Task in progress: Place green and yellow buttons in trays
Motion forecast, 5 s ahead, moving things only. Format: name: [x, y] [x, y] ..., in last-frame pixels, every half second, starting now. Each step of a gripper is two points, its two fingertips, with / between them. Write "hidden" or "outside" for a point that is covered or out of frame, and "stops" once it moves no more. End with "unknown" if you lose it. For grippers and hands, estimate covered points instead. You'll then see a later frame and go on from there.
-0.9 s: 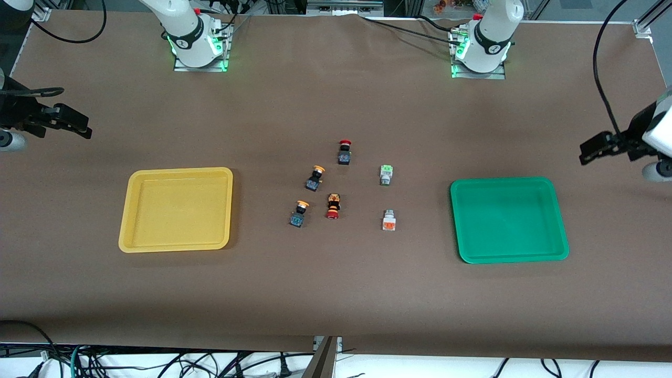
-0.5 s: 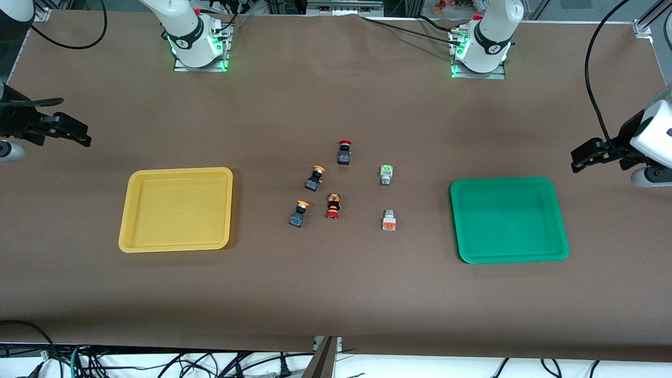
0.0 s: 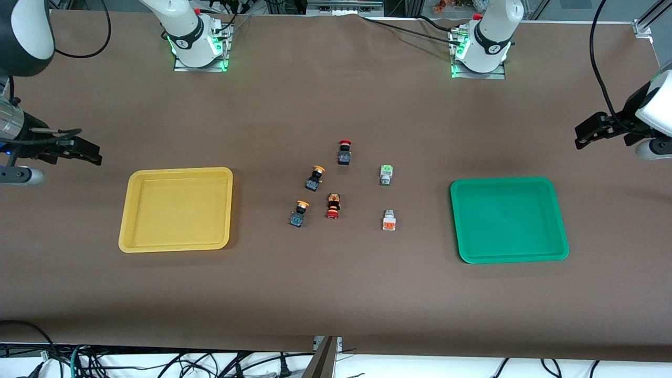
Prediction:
yellow-capped black button: [299, 214] [299, 214] [299, 214] [299, 214] [299, 214] [282, 221] [205, 227] [162, 217] [160, 212] hidden [162, 211]
white and green button: [386, 174] [386, 174] [386, 174] [386, 174] hidden hidden [404, 184] [456, 209] hidden [507, 237] [507, 237]
robot's left gripper: [578, 145]/[623, 141] [560, 138]/[604, 136] [470, 170]/[504, 171] [399, 178]/[428, 175] [375, 171]/[401, 167] [376, 176]/[396, 174] [387, 183]/[399, 181] [457, 213]/[470, 215] [458, 223]/[485, 229] [396, 225]/[423, 223] [372, 229]/[394, 226]
robot's right gripper: [58, 160]/[98, 162] [107, 191]/[143, 194] [208, 214]/[236, 224] [269, 215]/[294, 225] [284, 213]/[307, 222] [286, 224]/[297, 228] [196, 234]/[209, 235] [150, 221]/[162, 221] [147, 217]/[168, 217] [219, 205]/[248, 211] [282, 191]/[307, 201]

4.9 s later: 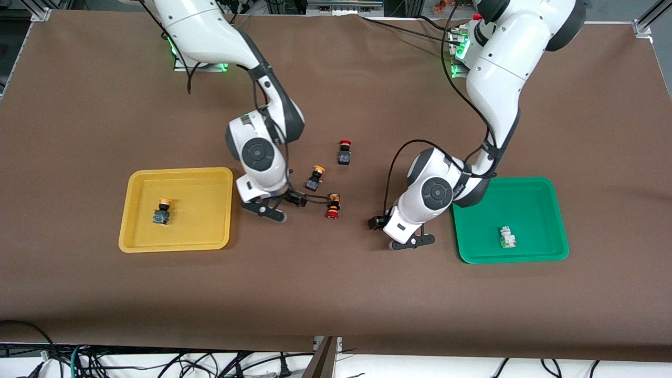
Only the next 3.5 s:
yellow-capped black button: [315, 178] hidden hidden [243, 203] [209, 205] stops
white and orange button: [388, 220] [409, 223] [440, 226] [481, 228] stops
robot's left gripper: [374, 227]/[399, 223] [382, 233]/[395, 232] [438, 237]/[451, 237] [475, 225]/[494, 227] [523, 180]/[556, 186] [559, 118]/[601, 125] [548, 112]/[588, 114] [550, 115]/[590, 116]
robot's right gripper: [271, 195]/[297, 204] [300, 184]/[324, 193] [305, 189]/[316, 193] [227, 215]/[239, 217] [197, 211]/[215, 213] [148, 208]/[181, 210] [93, 179]/[133, 179] [67, 142]/[106, 140]

